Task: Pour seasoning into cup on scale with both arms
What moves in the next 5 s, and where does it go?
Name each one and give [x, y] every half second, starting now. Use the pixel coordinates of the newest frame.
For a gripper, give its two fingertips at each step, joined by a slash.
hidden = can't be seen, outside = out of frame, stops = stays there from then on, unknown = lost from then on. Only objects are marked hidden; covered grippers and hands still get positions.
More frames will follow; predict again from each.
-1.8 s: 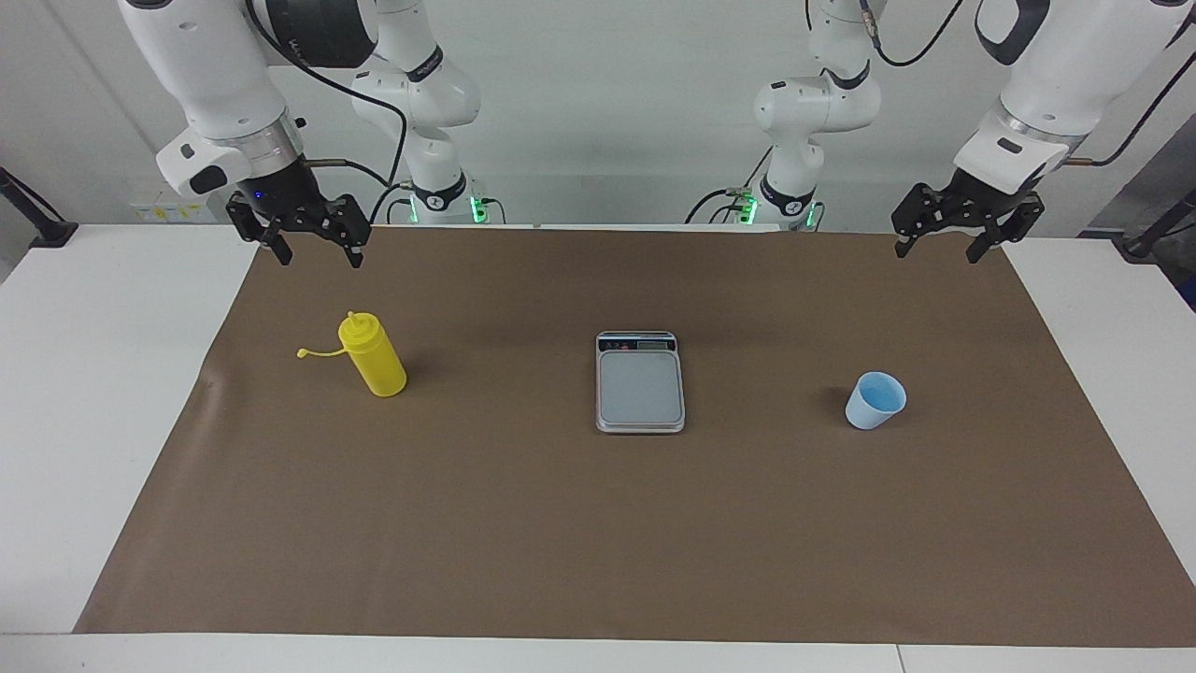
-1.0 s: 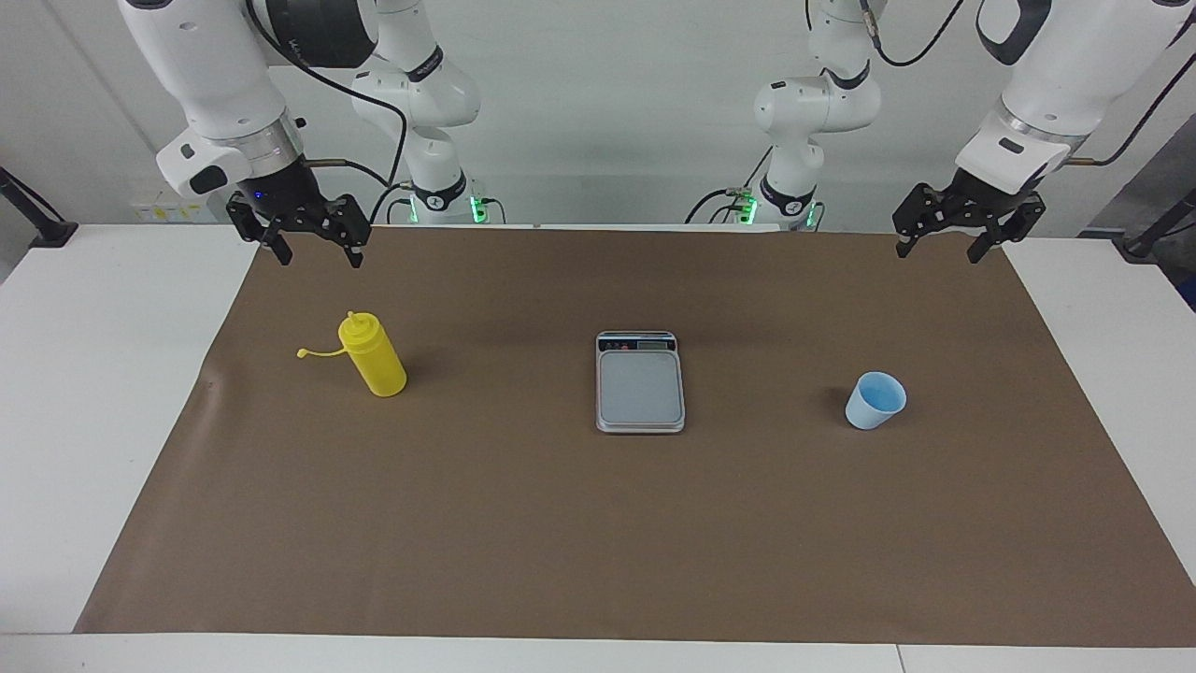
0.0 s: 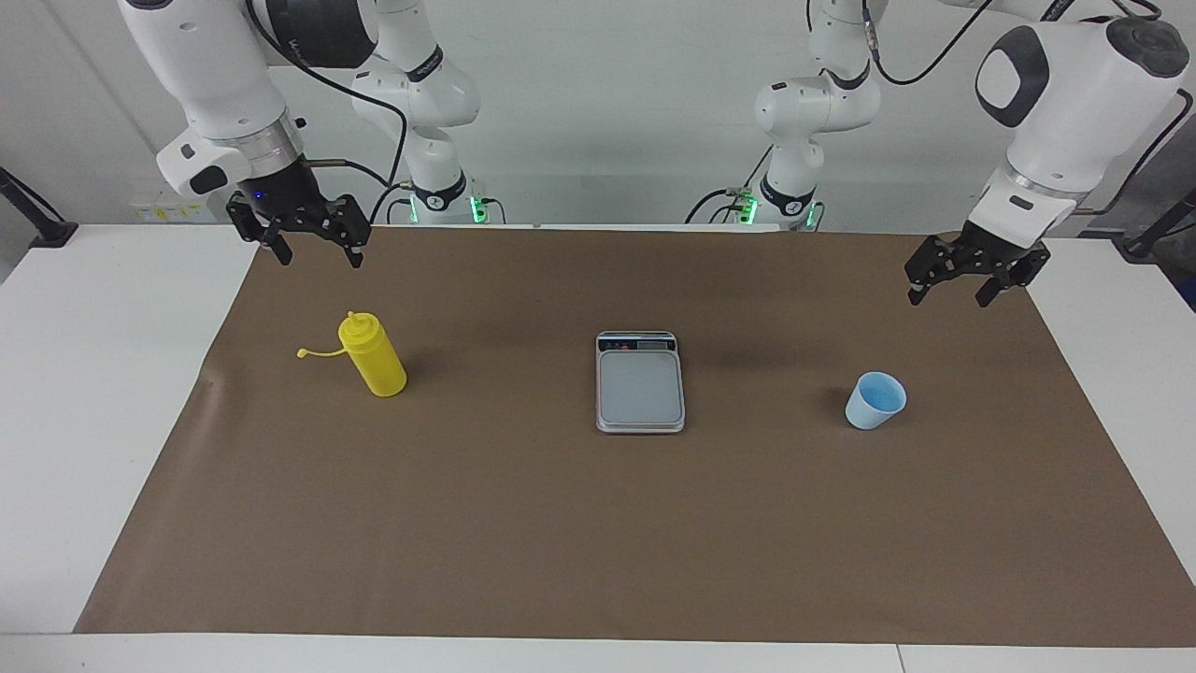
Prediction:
light blue cup: [875, 400] [875, 400] [875, 400] [875, 400] [875, 400] [876, 399] [882, 390] [865, 367] [783, 351] [701, 345] [655, 356]
robot's left gripper: [918, 299]/[982, 300] [916, 362]/[972, 358] [902, 384]/[952, 376] [880, 397]/[926, 389] [875, 402]/[921, 393] [881, 404]/[902, 400] [907, 395]/[909, 395] [890, 369]/[892, 369] [808, 352]/[810, 352] [714, 346]/[716, 346] [665, 358]/[667, 358]

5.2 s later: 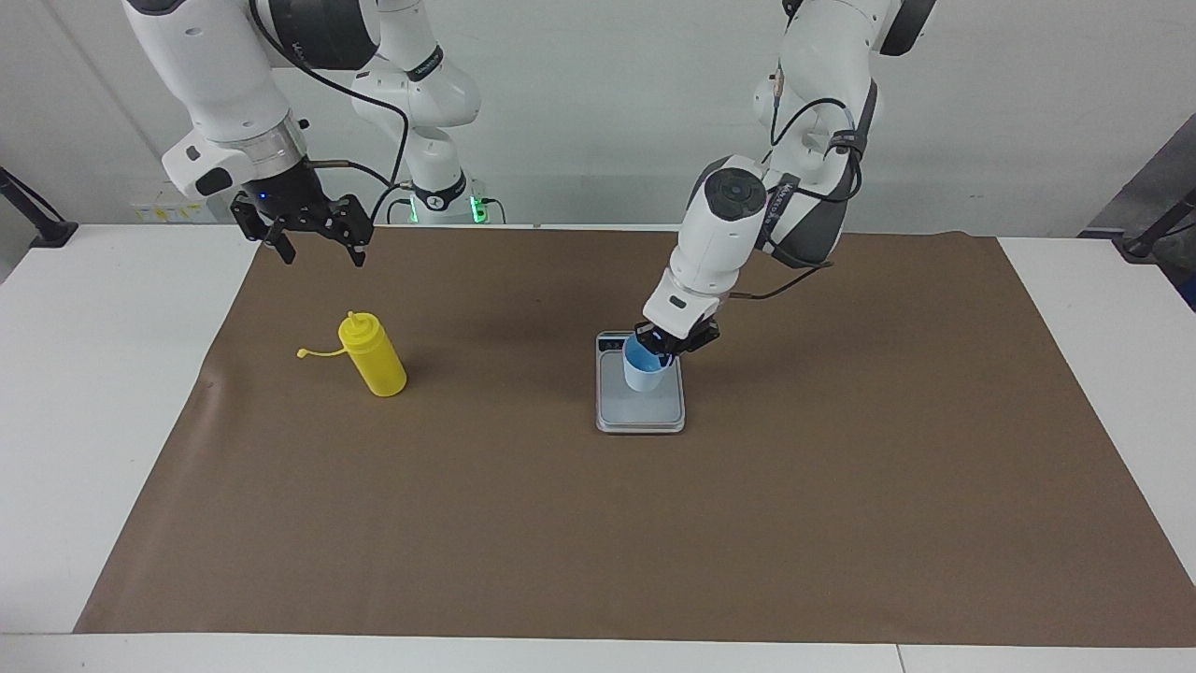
robot's left gripper: [664, 363]/[666, 363] [658, 366]/[660, 366] [657, 368]/[659, 368] [651, 369]/[663, 368] [652, 367]/[705, 363] [719, 344]/[775, 335] [792, 307]/[852, 299] [843, 293]/[905, 289] [889, 285]/[952, 285] [913, 263]/[977, 267] [910, 247]/[975, 252]
robot's right gripper: [293, 258]/[359, 261] [294, 258]/[359, 261] [294, 258]/[359, 261] [294, 258]/[359, 261] [294, 258]/[359, 261] [292, 260]/[358, 258] [266, 266]/[332, 250] [261, 273]/[324, 249] stops

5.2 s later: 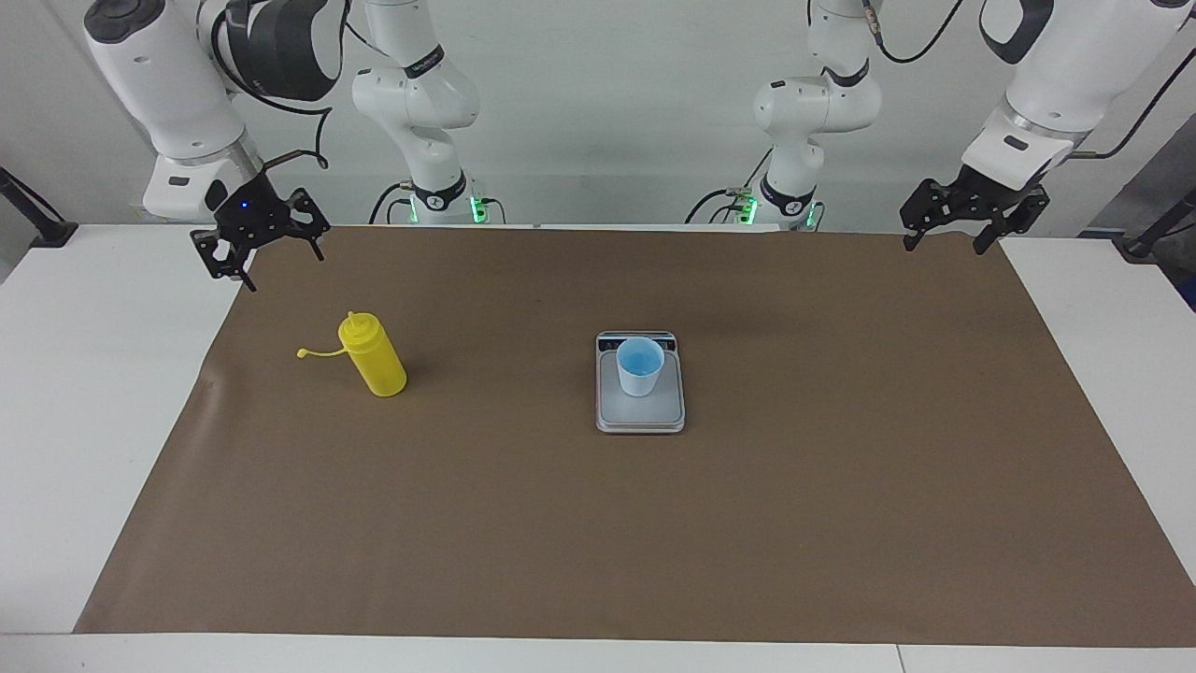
yellow squeeze bottle: [372, 355] [372, 355] [372, 355] [372, 355] [372, 355] [373, 356] [374, 357] [378, 360] [386, 361] [389, 363] [405, 361]
robot's right gripper: [255, 285]/[317, 258] [263, 319]/[314, 286] [298, 353]/[336, 315] [320, 369]/[355, 331] [338, 372]/[373, 333] [365, 378]/[398, 338] [374, 375]/[396, 348] [380, 376]/[399, 352] [387, 377]/[405, 355] [396, 381]/[413, 359] [398, 377]/[412, 354]

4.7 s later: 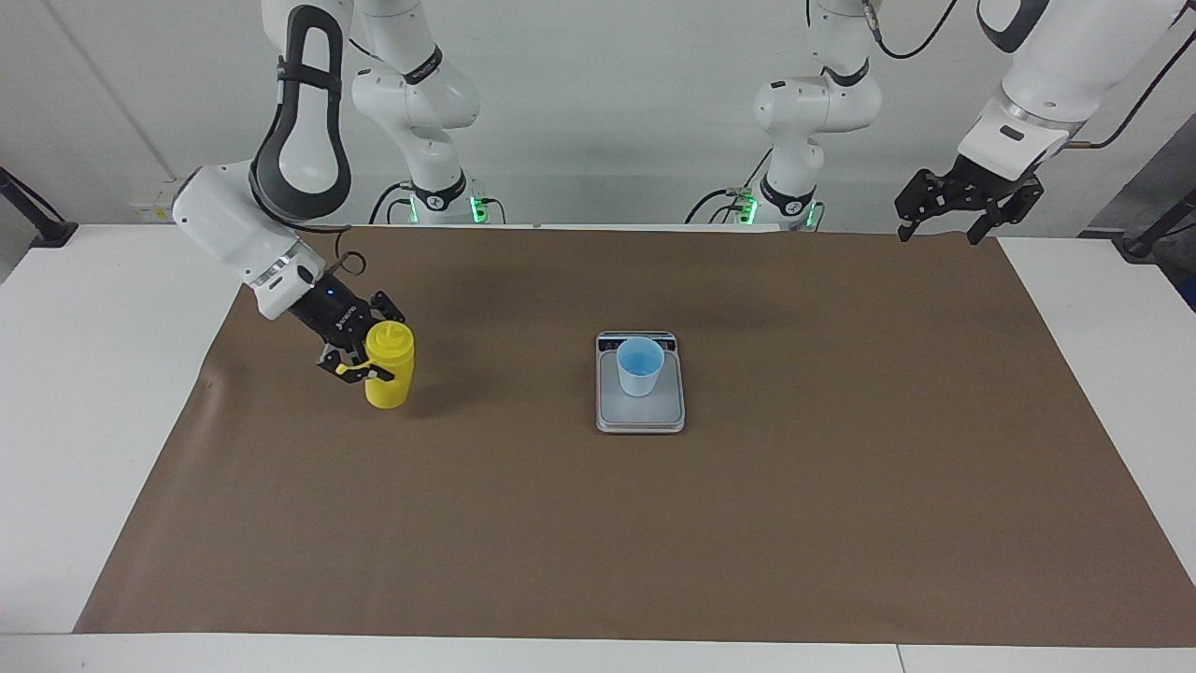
yellow squeeze bottle: [389, 365] [414, 359] [444, 354] [481, 361] [511, 379] [541, 381] [558, 383] stops
robot's right gripper: [395, 380]/[410, 358] [411, 376]/[424, 354] [449, 371]/[463, 350] [486, 375]/[495, 356] [521, 396]/[521, 378] [549, 398]/[543, 381] [569, 400]/[560, 384] stops

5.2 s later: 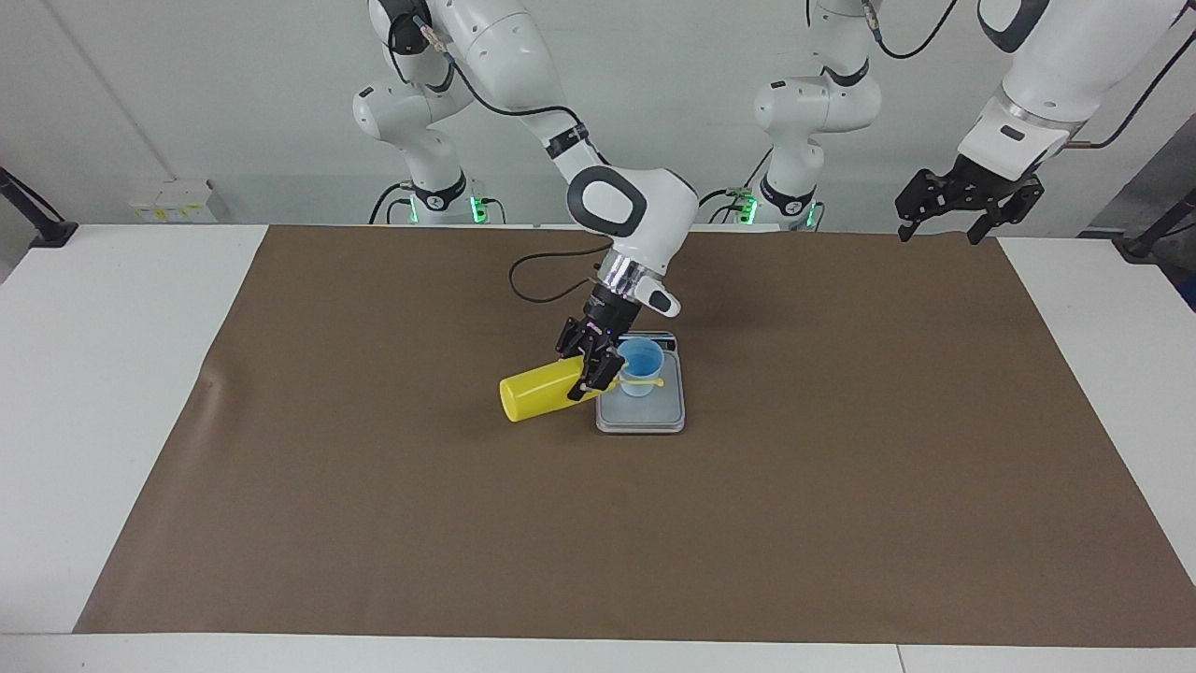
yellow squeeze bottle: [561, 385] [556, 380] [537, 365] [498, 359] [459, 357] [425, 363] [394, 368] [376, 366] stops
robot's right gripper: [572, 401]/[559, 387] [577, 400]/[566, 386] [548, 382]/[545, 368] [509, 376]/[518, 359] [460, 375]/[475, 354] [425, 381]/[441, 358] [393, 385]/[413, 363] [381, 383]/[401, 362] [373, 375]/[392, 355] [374, 376]/[399, 350] [366, 376]/[403, 338]

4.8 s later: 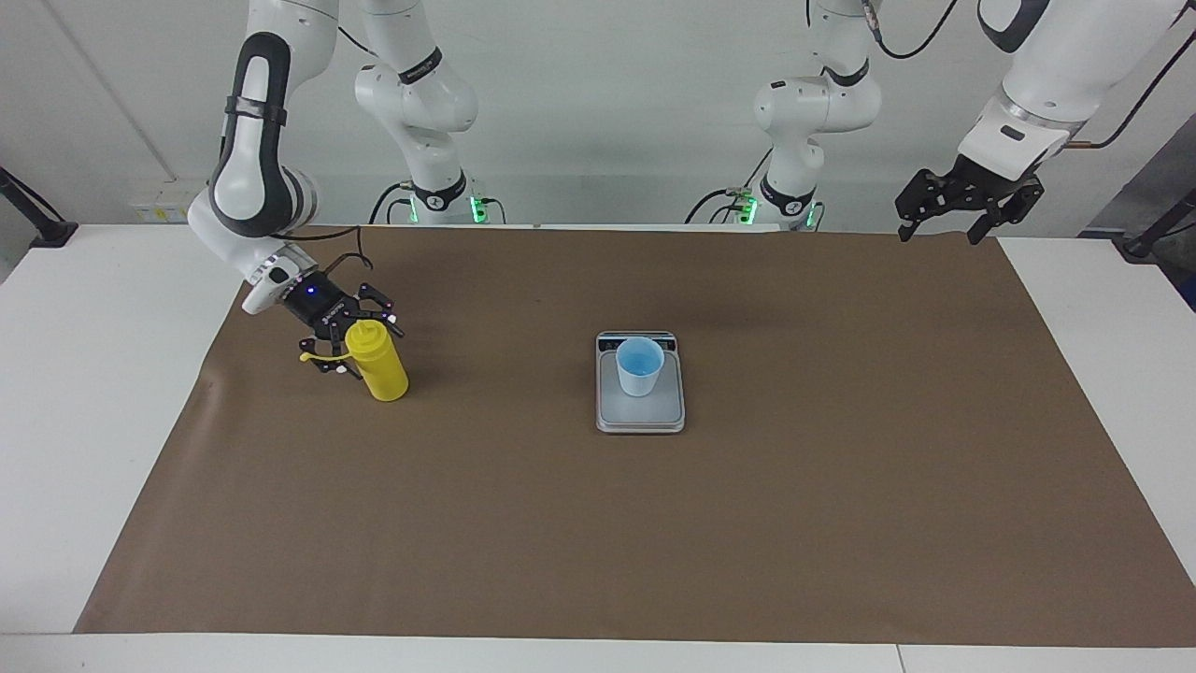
robot's right gripper: [365, 377]/[403, 338] [365, 372]/[399, 333] [345, 366]/[375, 327] [311, 365]/[340, 327] [276, 347]/[301, 311] [242, 331]/[273, 293] [270, 312]/[311, 271] [306, 290]/[362, 258] [326, 261]/[393, 257] [317, 250]/[386, 254] [307, 247]/[375, 254]

